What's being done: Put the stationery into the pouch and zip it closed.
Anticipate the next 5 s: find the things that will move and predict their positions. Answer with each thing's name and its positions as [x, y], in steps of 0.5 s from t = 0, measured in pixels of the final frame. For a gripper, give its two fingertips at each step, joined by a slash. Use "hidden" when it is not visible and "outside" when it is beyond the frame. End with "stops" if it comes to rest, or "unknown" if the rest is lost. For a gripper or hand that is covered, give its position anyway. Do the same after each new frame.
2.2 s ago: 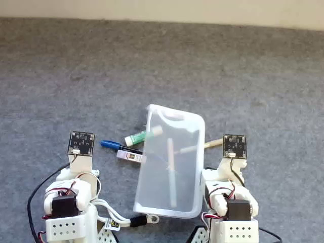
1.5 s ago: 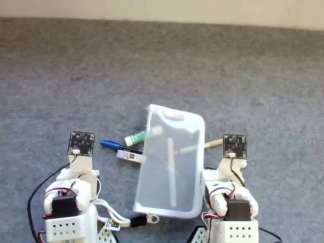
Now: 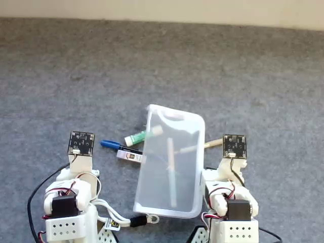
left gripper: [80, 171]/[86, 171] [80, 171]/[86, 171] [80, 171]/[86, 171] [79, 170]/[86, 171] [79, 169]/[85, 170] [78, 168]/[85, 170] [78, 168]/[85, 170] [75, 167]/[88, 168] [67, 167]/[91, 165] [64, 168]/[90, 165] [64, 168]/[90, 165]
right gripper: [213, 169]/[221, 169] [213, 169]/[221, 169] [213, 169]/[221, 169] [214, 162]/[221, 163] [215, 155]/[222, 155] [216, 148]/[223, 148] [215, 144]/[222, 144] [205, 142]/[213, 140] [190, 140]/[199, 138] [184, 147]/[194, 145] [186, 148]/[196, 146]

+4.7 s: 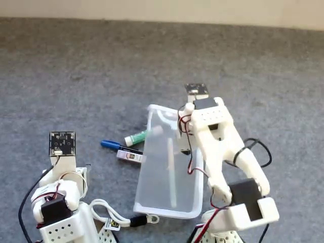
translucent zipper pouch: [171, 162] [170, 153] [164, 139] [163, 138] [163, 138] [163, 138] [168, 126] [173, 114] stops
green and white glue stick: [144, 136] [142, 133] [138, 127] [138, 127] [138, 127] [138, 127] [136, 125] stops
right gripper: [186, 153]/[196, 152] [185, 145]/[195, 143] [178, 127]/[188, 125] [171, 120]/[180, 117] [164, 160]/[172, 154] [154, 182]/[162, 177] [152, 182]/[159, 177] [152, 169]/[161, 164] [134, 179]/[151, 169] [131, 181]/[148, 172] [131, 180]/[143, 175]

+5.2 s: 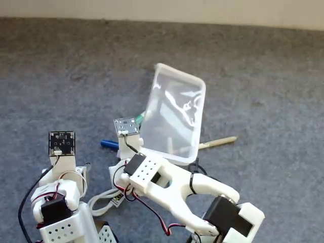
translucent zipper pouch: [173, 114] [173, 114] [175, 118] [176, 118] [177, 116] [181, 112] [184, 111] stops
left gripper: [64, 168]/[90, 163] [64, 168]/[90, 163] [62, 166]/[88, 161] [63, 160]/[95, 155] [74, 149]/[115, 148] [95, 140]/[135, 147] [114, 134]/[150, 147] [122, 129]/[157, 143] [123, 127]/[157, 139] stops
right gripper: [131, 178]/[140, 175] [134, 177]/[142, 174] [140, 180]/[148, 176] [145, 168]/[153, 164] [149, 156]/[158, 153] [156, 146]/[166, 141] [159, 141]/[171, 134] stops

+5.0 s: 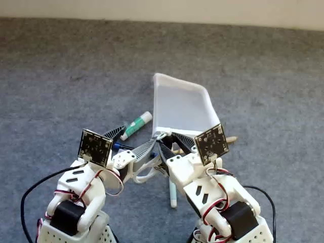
translucent zipper pouch: [184, 111] [184, 112] [183, 113] [181, 113] [178, 112] [176, 111] [175, 111] [171, 110] [166, 109] [161, 109] [158, 110]
left gripper: [125, 127]/[156, 137] [127, 127]/[157, 138] [129, 129]/[157, 142] [131, 129]/[155, 139] [134, 131]/[147, 135] [136, 131]/[143, 133] [133, 129]/[141, 132] [129, 127]/[136, 130] [123, 126]/[131, 128] [117, 125]/[125, 126] [112, 124]/[123, 127]
right gripper: [159, 140]/[171, 133] [157, 143]/[170, 136] [153, 150]/[166, 143] [152, 155]/[164, 148] [153, 153]/[166, 147] [158, 150]/[170, 144] [171, 145]/[181, 140] [181, 143]/[191, 139] [189, 139]/[199, 136] [194, 137]/[205, 134] [197, 137]/[208, 134]

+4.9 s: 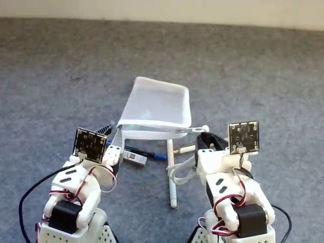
translucent zipper pouch: [157, 109] [162, 116] [166, 123] [169, 126] [167, 121] [165, 118] [160, 115] [142, 104] [128, 102] [115, 103] [116, 103]
left gripper: [112, 125]/[121, 126] [114, 124]/[129, 132] [117, 124]/[137, 139] [123, 128]/[135, 141] [124, 129]/[131, 139] [122, 126]/[129, 137] [120, 121]/[127, 129] [102, 111]/[108, 116] [89, 110]/[96, 114] [78, 111]/[86, 114] [80, 111]/[87, 114]
right gripper: [198, 136]/[209, 133] [194, 142]/[206, 137] [190, 148]/[203, 141] [188, 150]/[201, 142] [190, 148]/[209, 139] [192, 152]/[228, 141] [197, 155]/[237, 143] [198, 149]/[237, 144] [205, 141]/[237, 143] [213, 134]/[237, 142] [212, 135]/[234, 146]

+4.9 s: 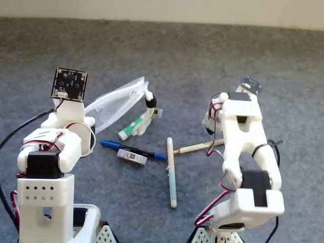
translucent zipper pouch: [116, 103] [116, 103] [116, 102] [122, 105] [128, 109] [130, 113] [130, 119] [121, 117] stops
beige pen: [206, 145] [206, 145] [209, 146] [208, 142] [207, 137] [204, 129] [199, 118] [172, 125] [141, 112] [136, 107] [137, 104]
left gripper: [80, 111]/[87, 114] [80, 111]/[87, 114] [80, 110]/[87, 113] [86, 110]/[93, 114] [92, 110]/[98, 114] [93, 111]/[99, 116] [90, 113]/[97, 118] [82, 112]/[89, 117] stops
right gripper: [211, 135]/[235, 145] [215, 137]/[232, 148] [221, 131]/[228, 136] [220, 123]/[227, 128] [219, 116]/[227, 120] [215, 105]/[223, 109] [208, 92]/[219, 96] [175, 101]/[189, 100] [144, 95]/[160, 92] [139, 92]/[155, 89] [141, 91]/[156, 88]

